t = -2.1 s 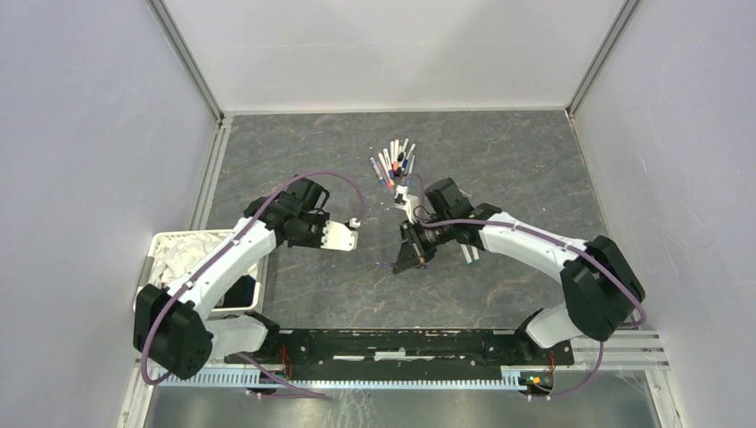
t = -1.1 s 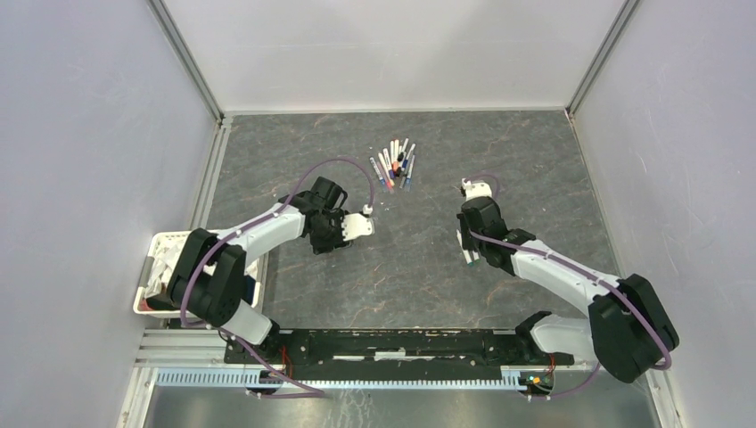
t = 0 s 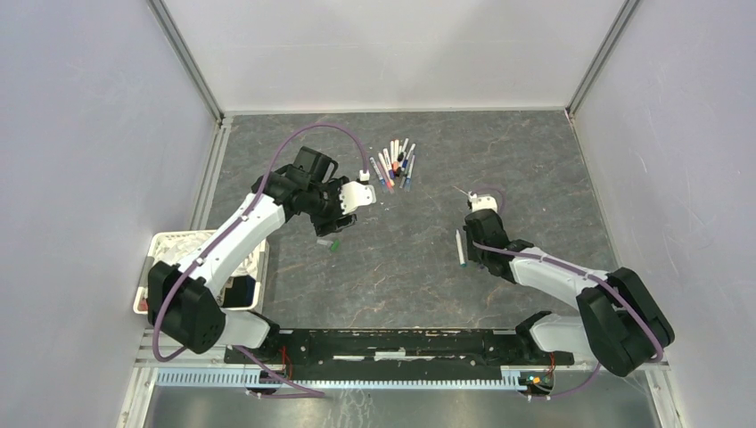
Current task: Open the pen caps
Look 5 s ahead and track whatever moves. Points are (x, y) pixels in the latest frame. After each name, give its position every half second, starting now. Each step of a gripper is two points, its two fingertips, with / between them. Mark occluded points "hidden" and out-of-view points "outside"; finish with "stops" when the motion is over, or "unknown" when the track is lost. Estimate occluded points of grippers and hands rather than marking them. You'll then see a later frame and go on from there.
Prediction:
white marker with blue ends: (409, 173) (409, 173) (409, 173) (409, 173) (409, 173) (412, 178) (418, 187) (424, 195) (420, 196) (386, 193) (357, 190)
translucent blue pen cap: (406, 186) (406, 186) (406, 186) (406, 186) (407, 186) (412, 191) (419, 200) (426, 208) (424, 210) (387, 211) (355, 212)
robot's left gripper: (336, 207)/(341, 230) (335, 208)/(339, 230) (325, 186)/(336, 219) (308, 172)/(324, 203) (308, 175)/(324, 206) (310, 176)/(325, 207) (311, 180)/(326, 211) (311, 182)/(325, 213) (313, 184)/(328, 213) (331, 185)/(348, 211) (350, 198)/(360, 222)
robot's right gripper: (473, 246)/(478, 246) (485, 248)/(487, 247) (460, 206)/(475, 206) (413, 172)/(423, 172) (409, 170)/(416, 170) (415, 177)/(419, 177) (420, 192)/(426, 191) (423, 186)/(428, 186) (428, 187)/(428, 187) (389, 172)/(389, 172) (356, 185)/(356, 185)

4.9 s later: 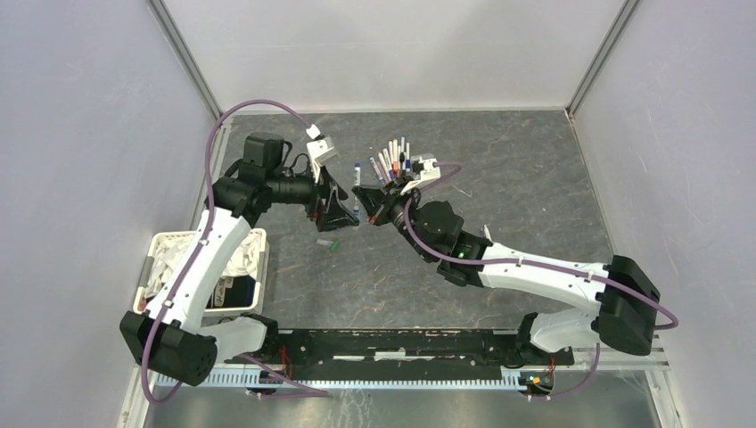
white marker with blue ends: (357, 190) (357, 186) (357, 191) (354, 219) (349, 234) (348, 235) hidden hidden hidden (352, 257) (357, 262)
translucent blue pen cap: (356, 213) (355, 209) (350, 210) (339, 229) (333, 240) hidden hidden hidden hidden hidden hidden
robot's left gripper: (349, 197)/(359, 221) (354, 212)/(358, 222) (354, 217)/(354, 217) (332, 238)/(332, 238) (318, 251)/(318, 251) (323, 242)/(323, 243) (326, 244)/(326, 244) (325, 244)/(325, 244) (324, 253)/(324, 253) stops
robot's right gripper: (358, 185)/(358, 185) (357, 181)/(357, 181) (358, 185)/(363, 184) (359, 189)/(376, 175) (345, 210)/(356, 198) (375, 212)/(386, 201) (360, 227)/(370, 221) (348, 253)/(353, 249) (345, 260)/(351, 254) (342, 259)/(347, 254) (341, 263)/(341, 262)

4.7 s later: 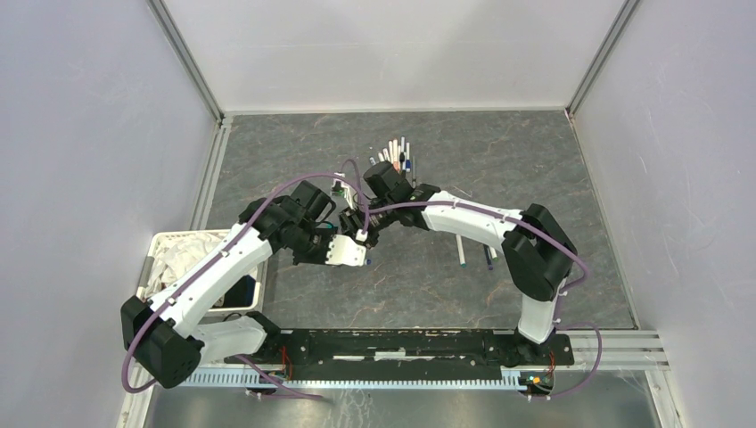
white marker with blue ends: (352, 257) (361, 265) (367, 269) (365, 267) (364, 266) (364, 266) (389, 281) (398, 284) (388, 276) (378, 272) (375, 273)
translucent blue pen cap: hidden hidden (348, 264) hidden hidden hidden (389, 286) (379, 277) (370, 270) hidden hidden
robot's left gripper: (322, 257)/(322, 258) (329, 242)/(325, 266) (345, 249)/(340, 271) (343, 260)/(342, 264) (341, 263)/(340, 267) (341, 264)/(340, 268) (330, 250)/(329, 254) (321, 255)/(320, 258) (354, 262)/(346, 286) (355, 265)/(353, 272) (352, 268)/(351, 272)
robot's right gripper: (338, 262)/(342, 258) (347, 268)/(347, 268) (353, 270)/(353, 270) (350, 266)/(350, 266) (347, 270)/(349, 267) (344, 275)/(344, 274) (364, 280)/(364, 279) (398, 301)/(398, 300) (364, 282)/(364, 281) (356, 282)/(356, 282) (354, 283)/(355, 282)

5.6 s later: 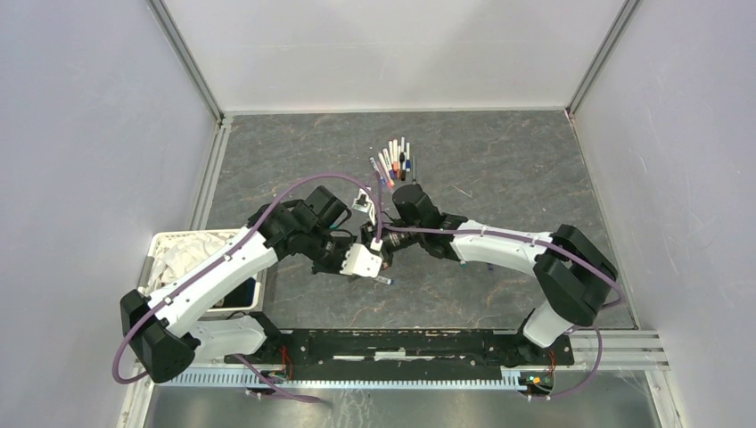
white marker with blue ends: (372, 275) (380, 277) (383, 283) (379, 281) (376, 280) (374, 279) (371, 278) (369, 276) (363, 248) (400, 293) (386, 279)
robot's left gripper: (347, 267)/(346, 271) (322, 236)/(322, 236) (356, 270)/(348, 292) (354, 278)/(354, 281) (354, 276)/(351, 289) (352, 277)/(351, 280) (349, 277)/(348, 280) (347, 276)/(346, 279) (342, 240)/(341, 242) (351, 255)/(344, 276) (365, 261)/(356, 287)
robot's right gripper: (351, 276)/(351, 276) (409, 315)/(409, 314) (368, 287)/(368, 287) (362, 286)/(363, 284) (366, 284)/(366, 284) (365, 284)/(365, 283) (353, 282)/(355, 280) (351, 281)/(351, 281) (383, 270)/(384, 269) (391, 296)/(391, 296) (367, 281)/(367, 281)

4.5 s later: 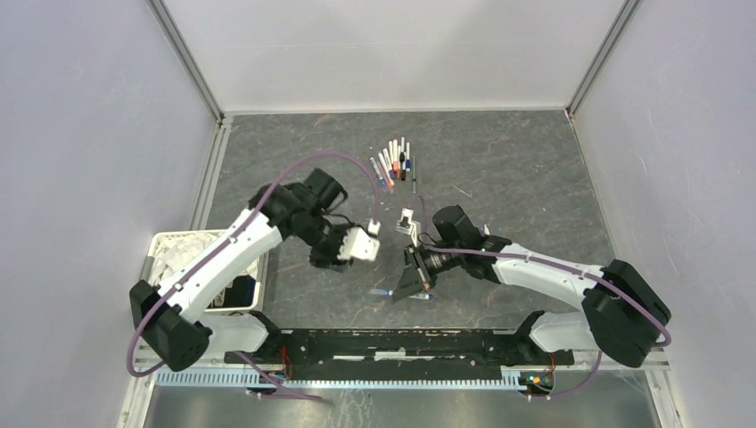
white marker with blue ends: (402, 294) (387, 279) (382, 275) hidden (364, 252) (430, 307) (436, 280) (457, 261) (470, 249) stops
translucent blue pen cap: (378, 292) (369, 279) hidden hidden hidden hidden hidden hidden hidden hidden (341, 249)
robot's left gripper: (348, 253)/(342, 270) (364, 261)/(356, 288) (360, 272)/(360, 273) (357, 270)/(356, 271) (368, 252)/(367, 254) (299, 226)/(299, 228) (331, 252)/(331, 253) (346, 240)/(346, 242) (345, 228)/(346, 250) (347, 176)/(357, 209) (329, 173)/(344, 204)
robot's right gripper: (393, 298)/(393, 298) (367, 281)/(367, 281) (364, 277)/(364, 277) (361, 276)/(362, 275) (379, 259)/(380, 259) (423, 322)/(424, 322) (426, 275)/(427, 274) (466, 245)/(467, 245) (471, 239)/(472, 238) (470, 244)/(474, 244) (468, 244)/(475, 244)

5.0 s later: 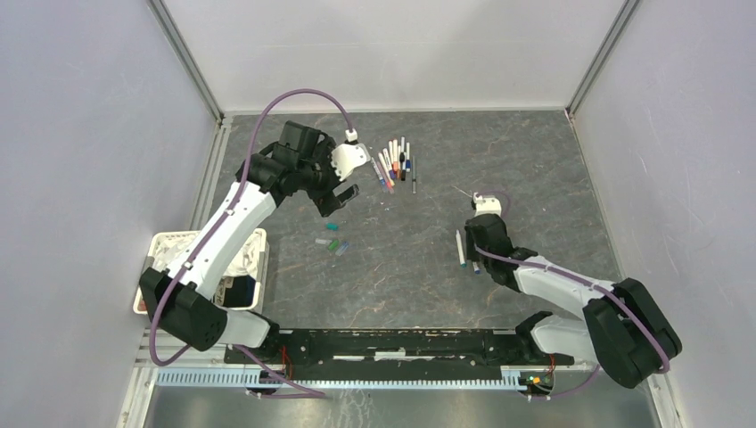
thin grey pen: (415, 175) (415, 175) (415, 175) (415, 176) (422, 180) (415, 173) (382, 195) (371, 182) (369, 190) (356, 216) (351, 245)
robot's left gripper: (328, 173)/(343, 203) (316, 166)/(336, 196) (314, 168)/(334, 197) (314, 171)/(334, 201) (318, 173)/(337, 202) (334, 188)/(353, 213) (359, 193)/(372, 216) (366, 200)/(373, 215) (367, 212)/(367, 212) (336, 230)/(336, 230) (324, 244)/(324, 244)
robot's right gripper: (468, 243)/(475, 243) (431, 181)/(445, 179) (409, 177)/(419, 176) (416, 178)/(422, 177) (421, 172)/(421, 172) (418, 177)/(418, 177) (383, 186)/(383, 186) (369, 189)/(369, 189) (369, 191)/(371, 191) (387, 165)/(402, 162) (364, 224)/(374, 223)

